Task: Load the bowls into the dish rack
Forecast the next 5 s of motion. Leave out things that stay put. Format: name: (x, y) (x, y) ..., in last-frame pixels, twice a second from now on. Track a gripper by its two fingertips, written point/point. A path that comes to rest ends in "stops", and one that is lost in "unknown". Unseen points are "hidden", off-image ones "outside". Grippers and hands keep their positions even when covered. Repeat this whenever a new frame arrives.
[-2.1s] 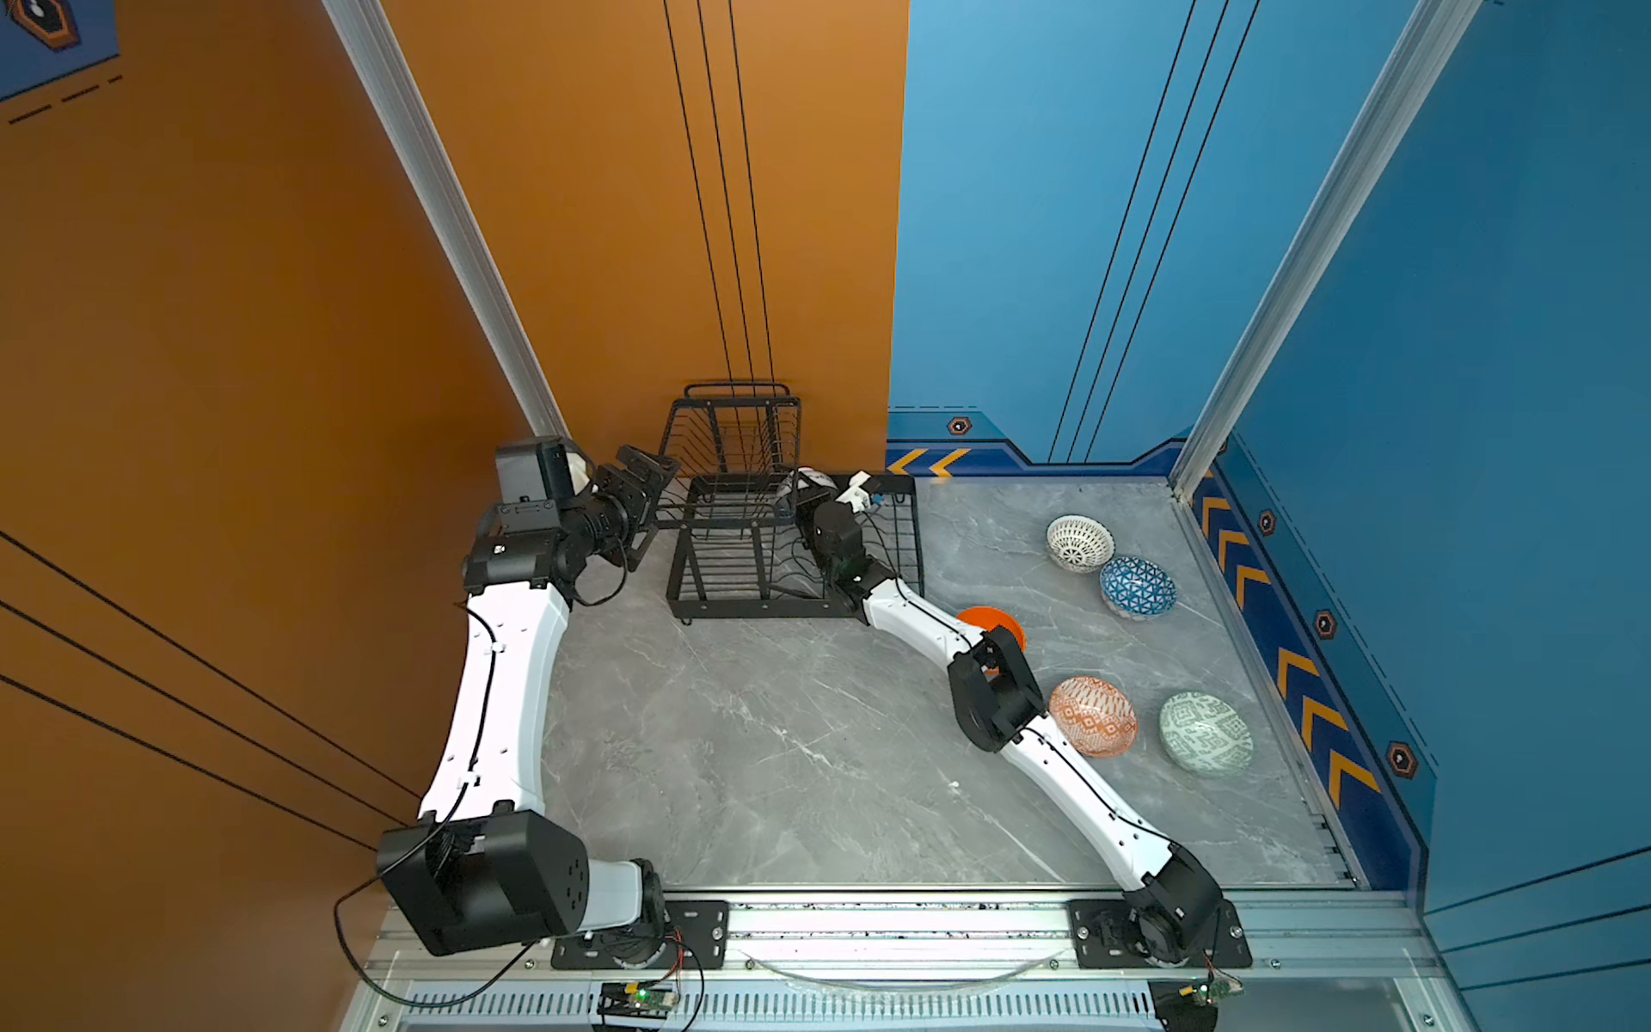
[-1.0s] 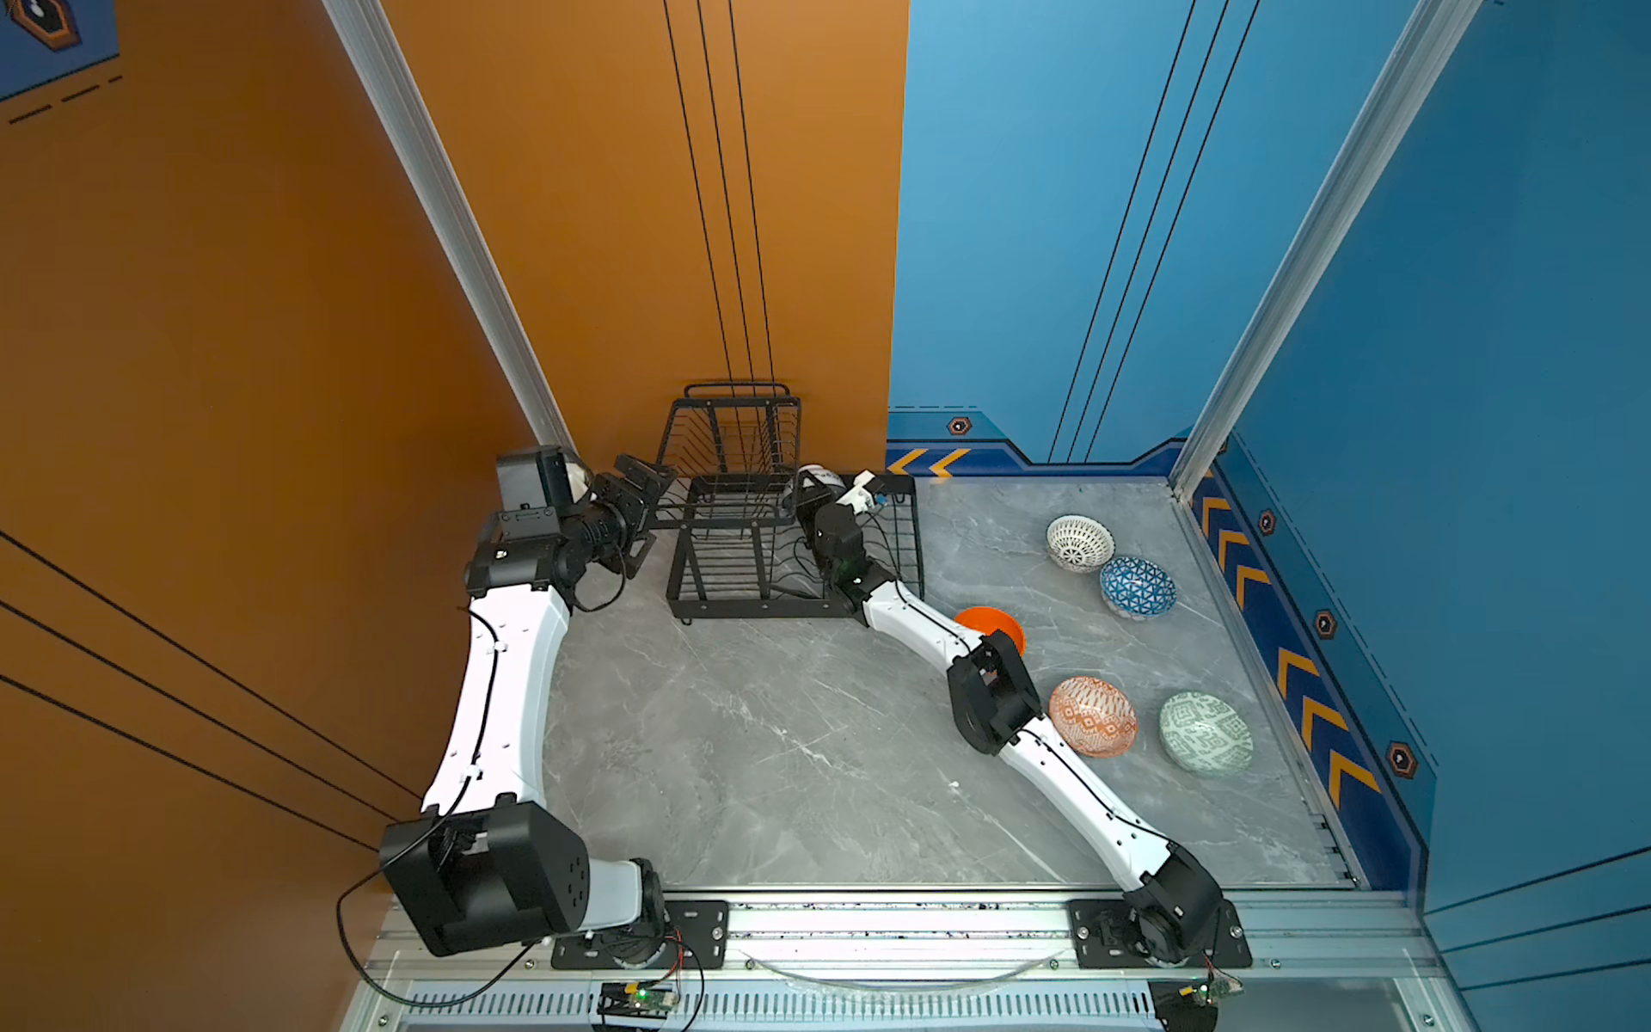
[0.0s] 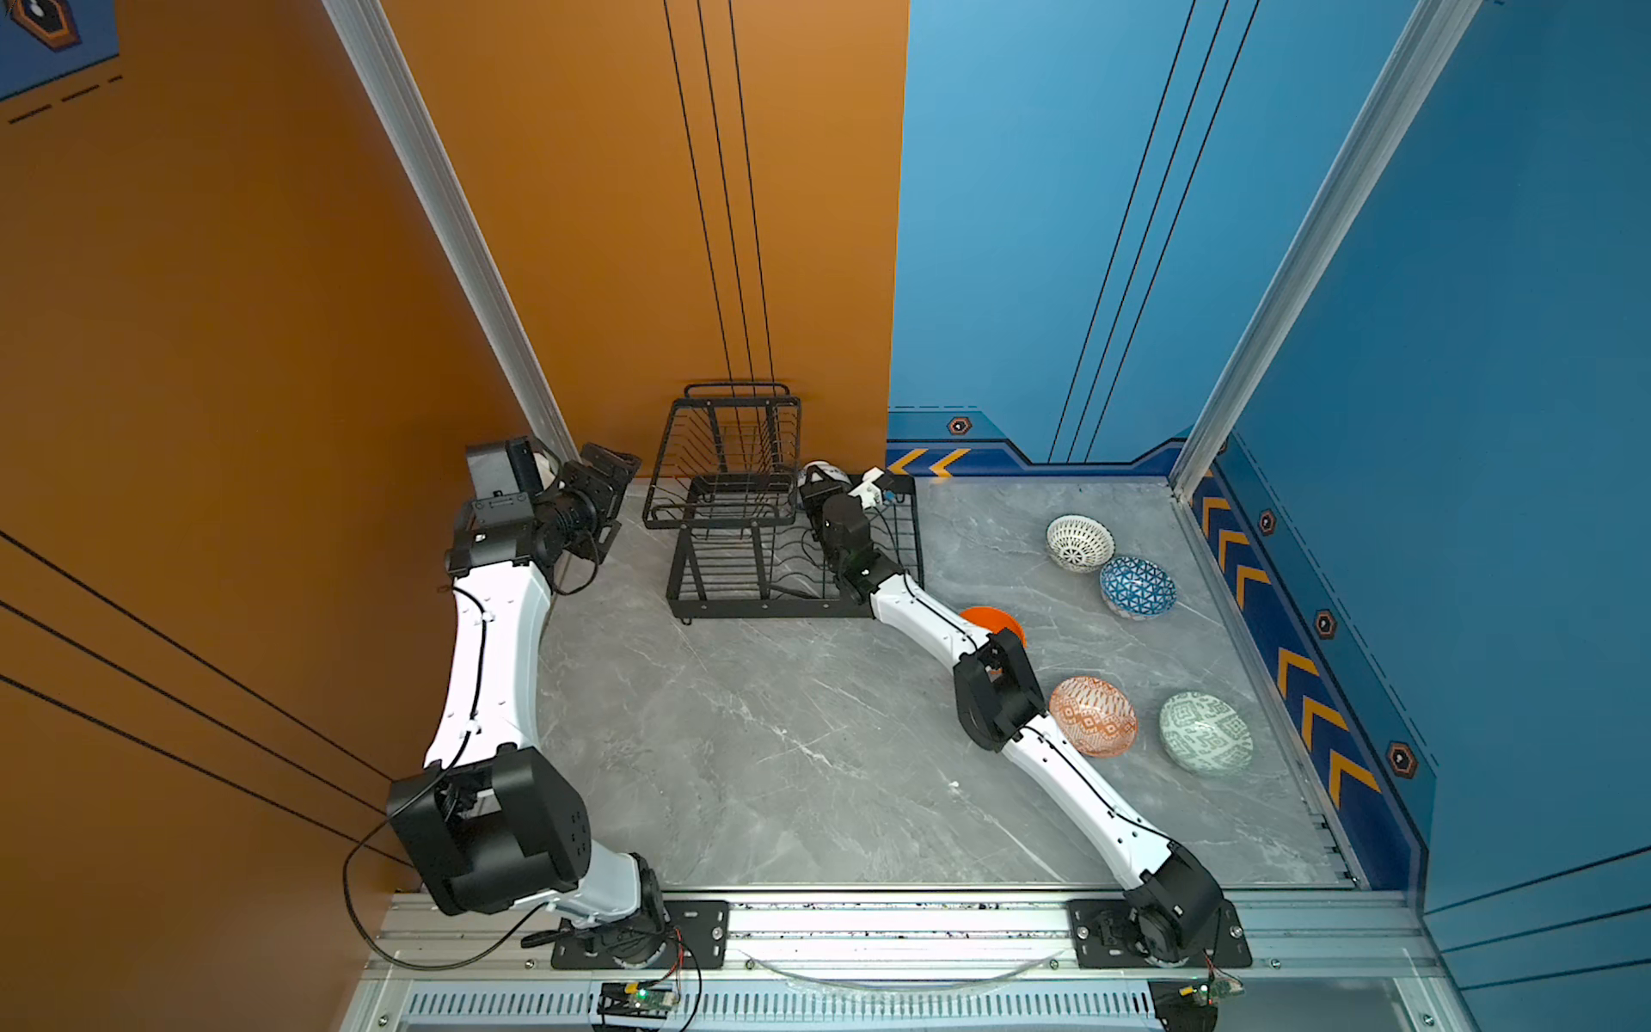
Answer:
black wire dish rack: (782, 516) (785, 514) (801, 512) (820, 511) stops
robot's left gripper: (618, 520)/(638, 459) (657, 489)/(681, 435) (676, 489)/(703, 437) (702, 499)/(729, 446) stops

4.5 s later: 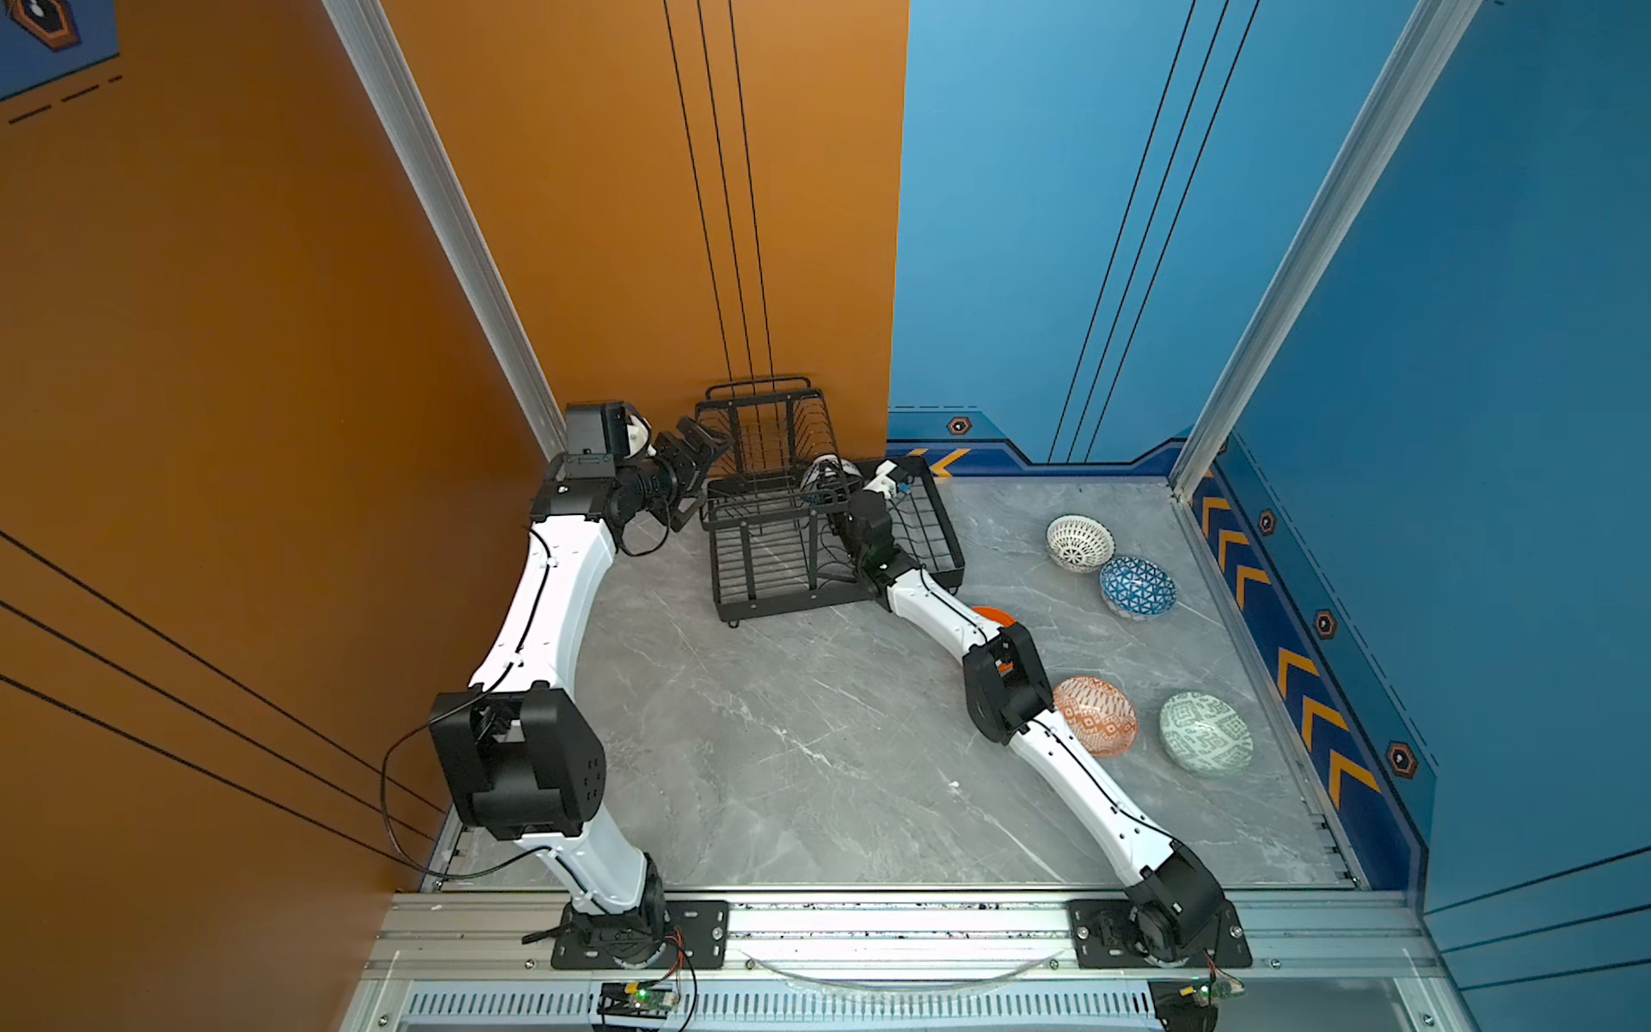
robot's left gripper: (706, 492)/(733, 440) (699, 494)/(724, 441) (700, 496)/(726, 442) (707, 495)/(734, 442) (715, 488)/(743, 437) (724, 493)/(752, 442) (724, 494)/(753, 444) (723, 496)/(752, 447) (716, 509)/(745, 459) (713, 515)/(742, 464) (715, 543)/(745, 492)
robot's right gripper: (822, 463)/(823, 465) (810, 474)/(810, 476) (811, 473)/(812, 477) (813, 470)/(817, 482) (824, 443)/(836, 476) (847, 421)/(863, 460) (857, 410)/(875, 449) (947, 391)/(991, 423) (935, 496)/(981, 508) (948, 521)/(980, 527) (949, 536)/(966, 538)

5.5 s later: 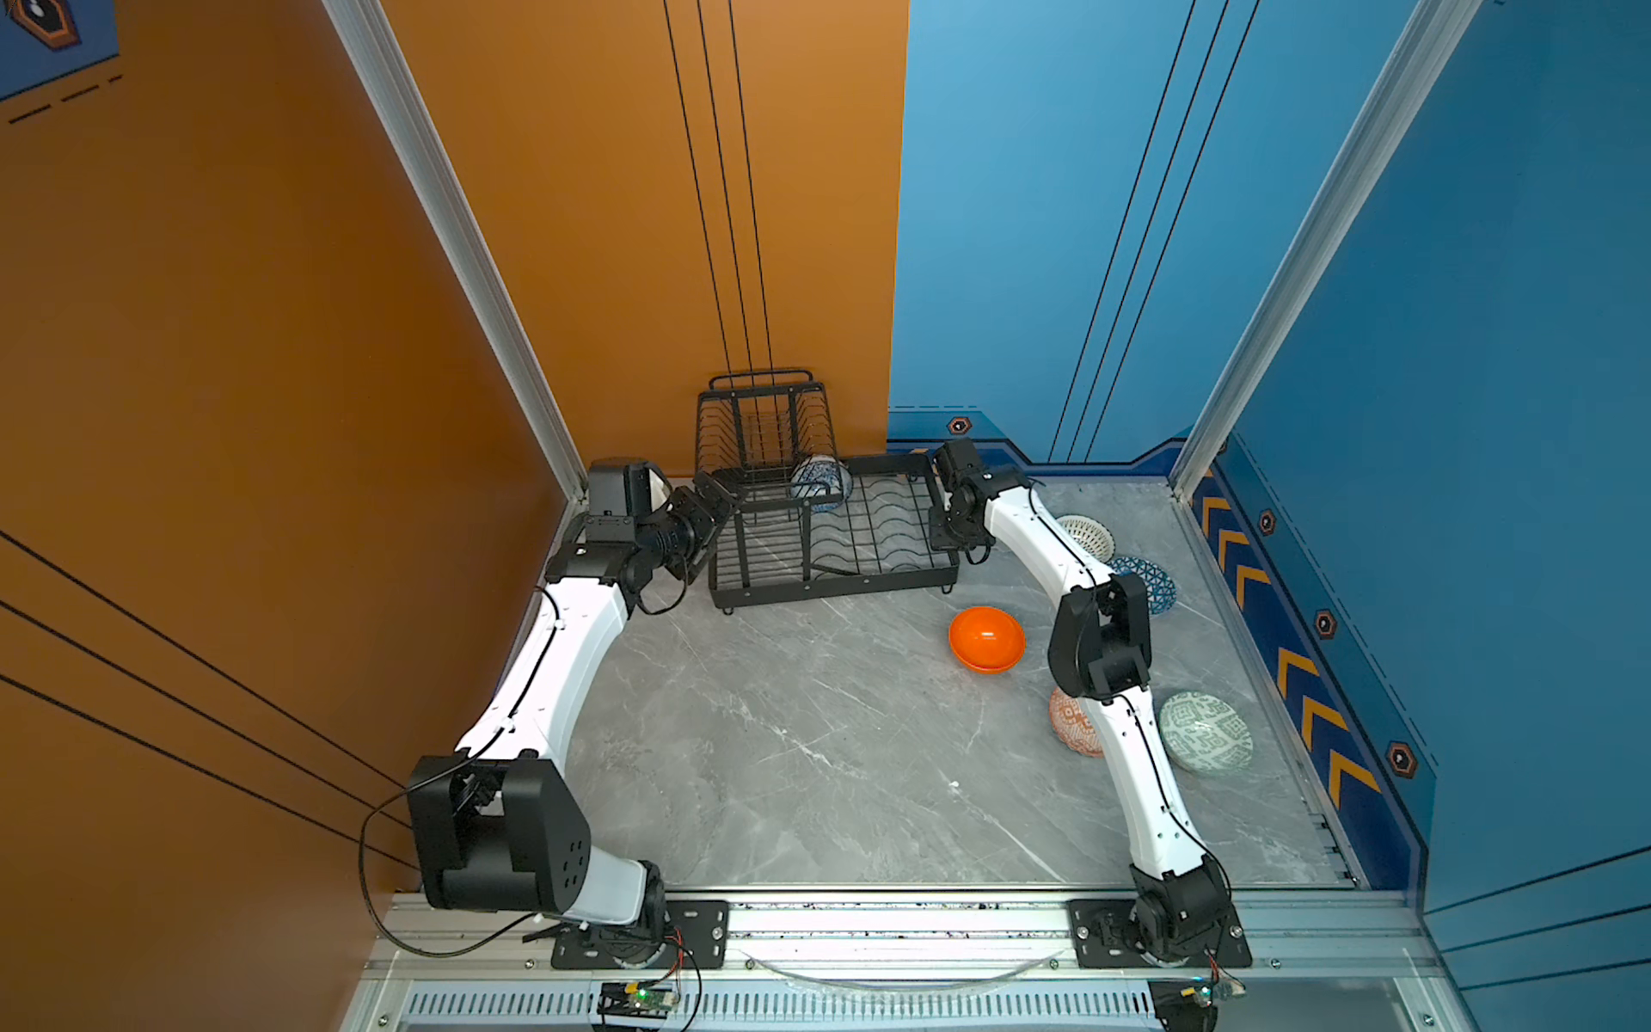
robot's left gripper: (715, 543)/(745, 492) (711, 556)/(742, 505) (699, 574)/(728, 521) (685, 579)/(716, 525) (744, 553)/(796, 521) (855, 588)/(918, 588) (901, 641)/(960, 629) (930, 662)/(978, 643) (951, 645)/(971, 637) (951, 657)/(961, 653) (955, 651)/(960, 649)
robot's right gripper: (949, 541)/(952, 541) (944, 549)/(946, 549) (943, 563)/(945, 562) (938, 569)/(952, 568) (936, 527)/(997, 531) (990, 586)/(1054, 601) (1005, 591)/(1066, 614) (1045, 580)/(1104, 612) stops

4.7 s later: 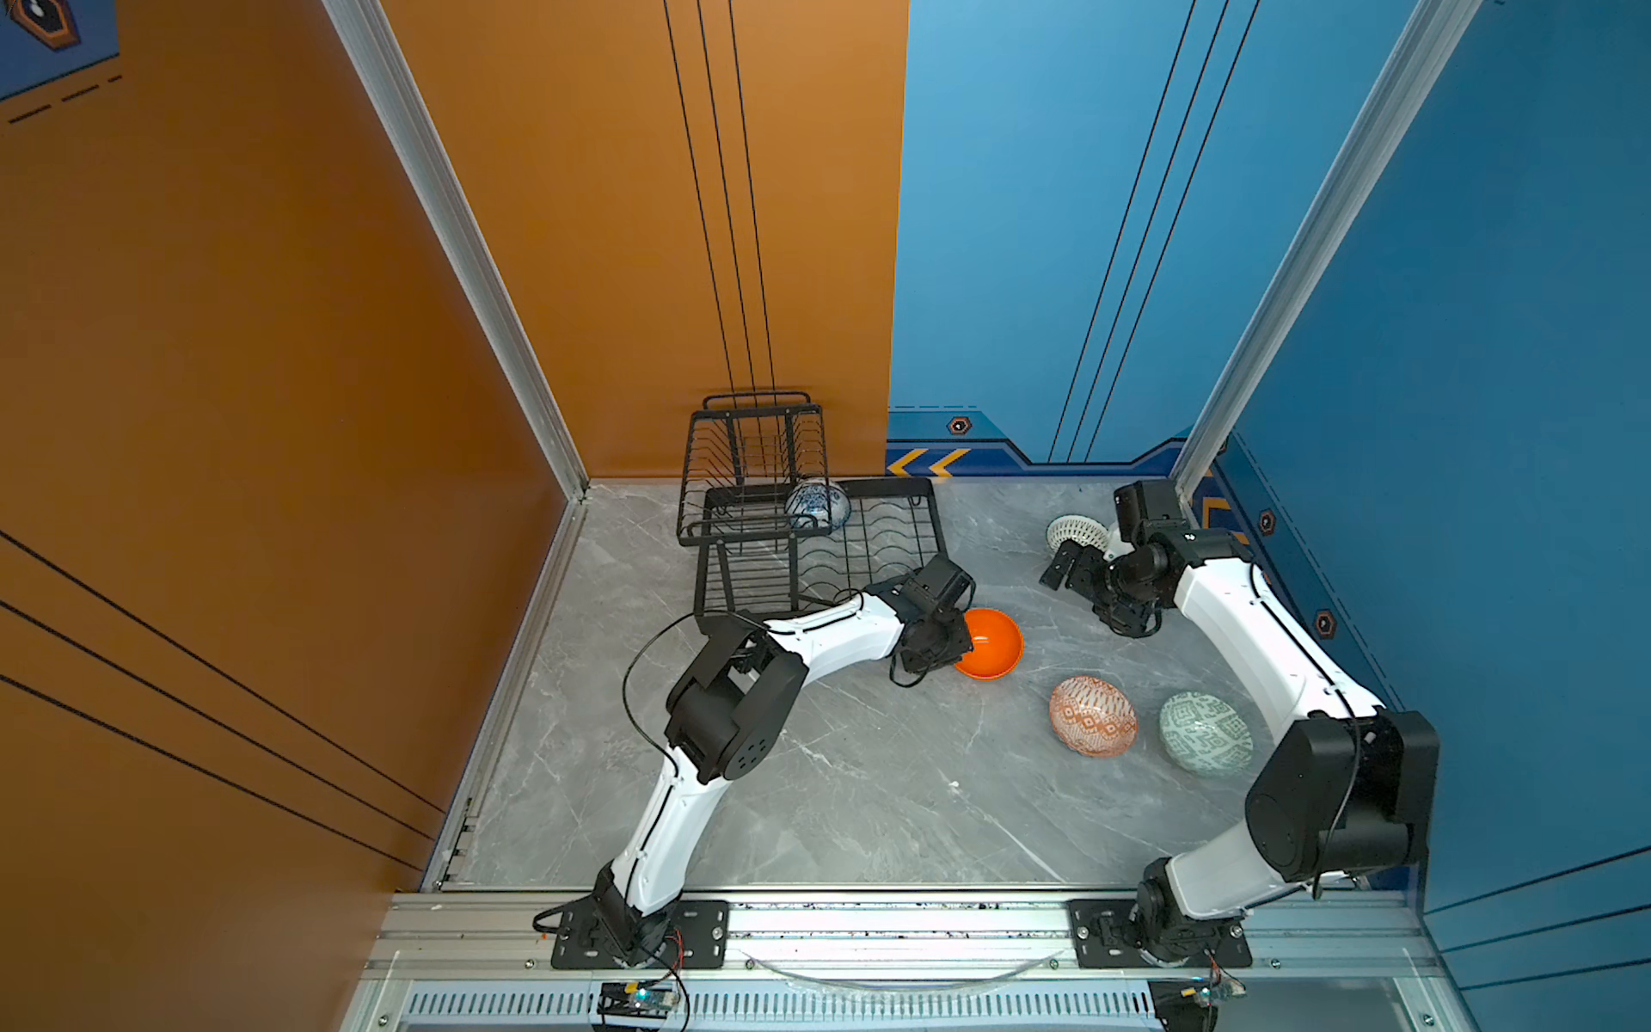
plain orange bowl: (985, 642) (988, 630) (958, 521) (942, 447) (933, 450) (929, 457) (930, 459) (930, 460) (940, 467) (929, 482) (871, 500)
robot's left gripper: (954, 655)/(959, 654) (956, 637)/(961, 636) (917, 523)/(923, 522) (898, 445)/(904, 446) (895, 449)/(901, 450) (897, 453)/(902, 454) (898, 457)/(904, 458) (895, 461)/(901, 461) (852, 469)/(925, 473) (750, 425)/(834, 407) (610, 497)/(668, 445)
robot's right gripper: (1042, 581)/(1099, 616) (1041, 563)/(1094, 605) (1048, 467)/(1081, 526) (982, 389)/(998, 456) (957, 381)/(964, 437) (943, 400)/(947, 440) (939, 426)/(940, 445) (928, 426)/(928, 431) (953, 429)/(953, 433) (928, 454)/(928, 458) (865, 468)/(866, 472)

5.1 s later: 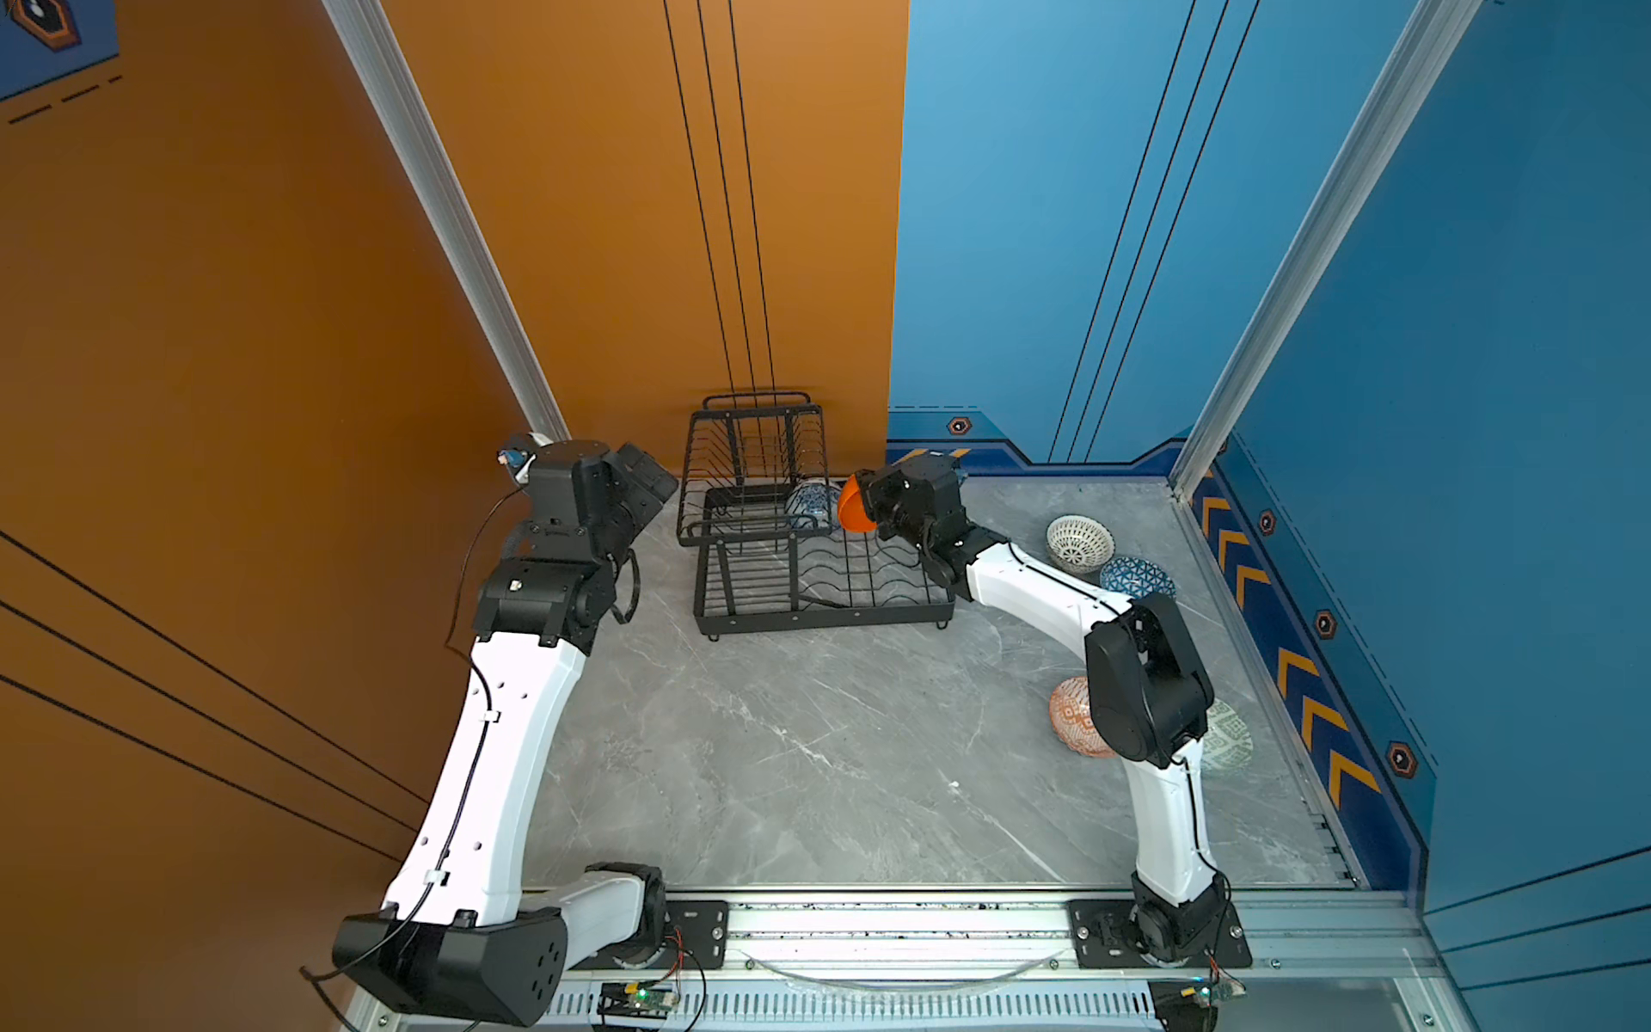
plain orange bowl: (859, 503) (841, 513) (825, 519) (813, 519) (807, 519) (806, 523) (810, 529) stops
robot's left gripper: (600, 514)/(652, 458) (602, 532)/(641, 470) (607, 540)/(644, 478) (607, 542)/(644, 481) (606, 548)/(644, 486) (607, 549)/(643, 487) stops
robot's right gripper: (859, 473)/(860, 476) (838, 503)/(839, 506) (823, 490)/(824, 494) (817, 488)/(817, 492) (811, 490)/(811, 493) (813, 493)/(813, 497) (815, 499)/(815, 502) (816, 504)/(816, 507) stops

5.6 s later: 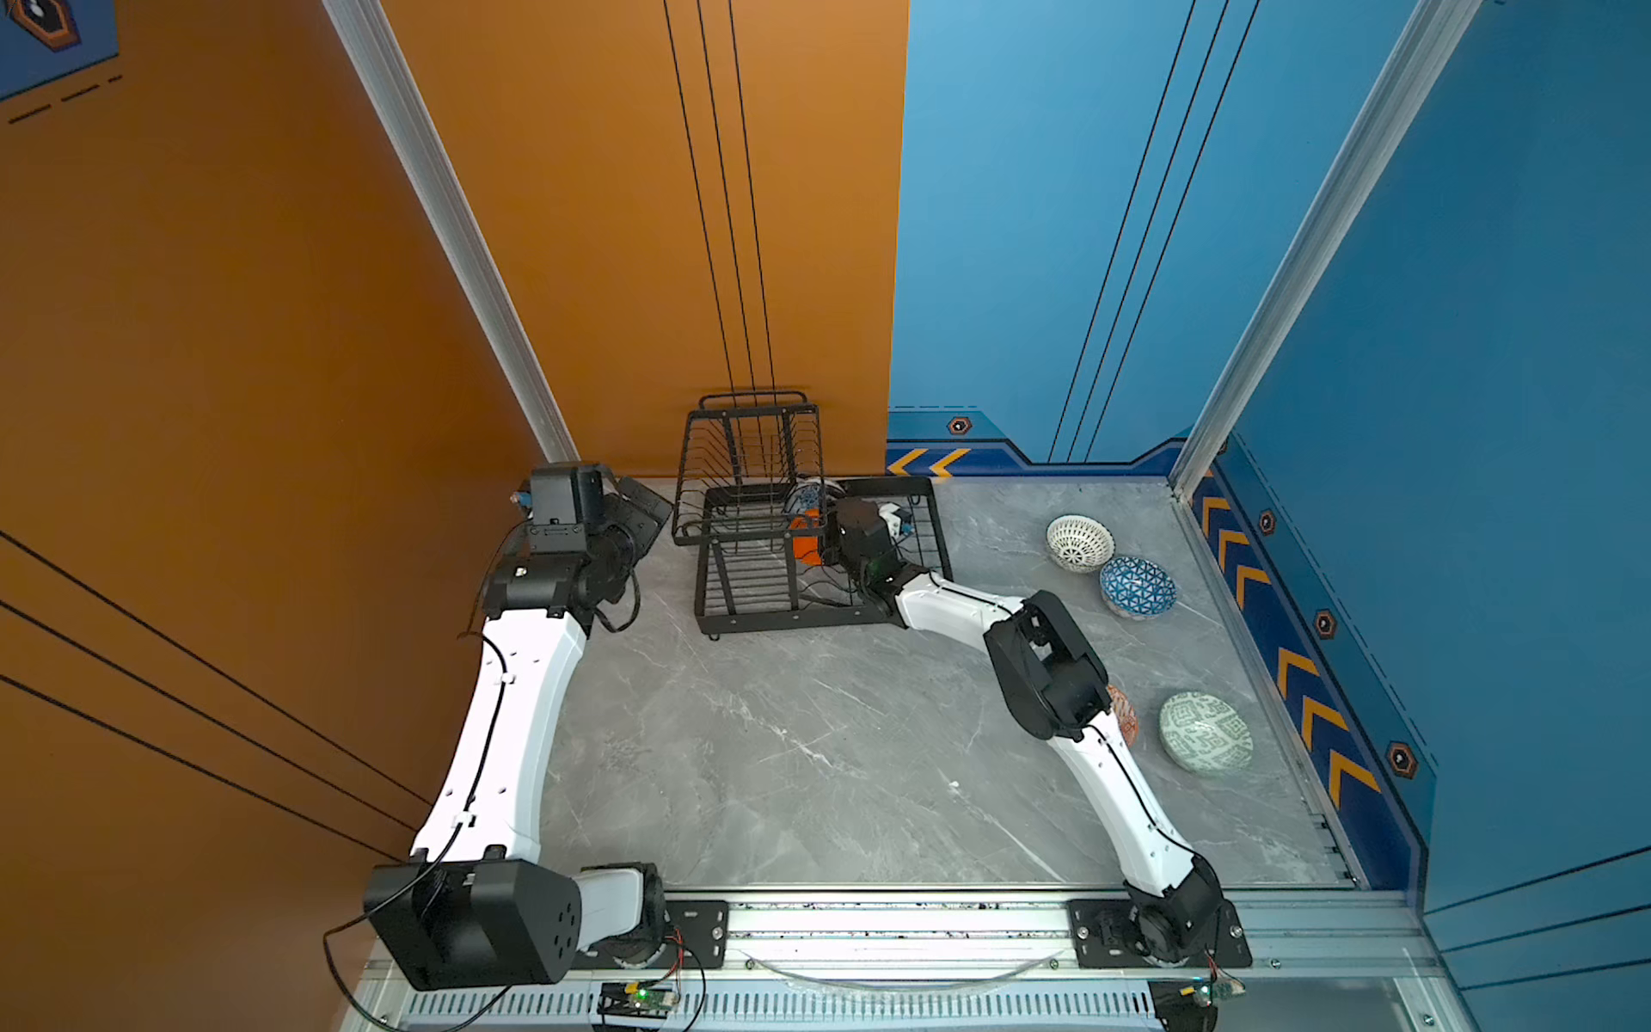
robot's left gripper: (624, 559)/(660, 498) (624, 558)/(663, 499) (627, 538)/(677, 486) (792, 438)/(864, 430) (947, 500)/(1011, 521) (1005, 598)/(1063, 634) (1020, 671)/(1075, 701) (1017, 694)/(1060, 713) (1031, 694)/(1064, 707) (1046, 709)/(1059, 714) (1032, 694)/(1035, 695)
robot's right gripper: (824, 489)/(823, 516) (840, 480)/(840, 528) (875, 476)/(877, 529) (969, 440)/(990, 495) (1086, 496)/(1116, 553) (1117, 533)/(1158, 591) (1122, 569)/(1167, 627) (1126, 580)/(1171, 640) (1120, 588)/(1166, 648) (1118, 588)/(1163, 648) (1125, 568)/(1168, 629)

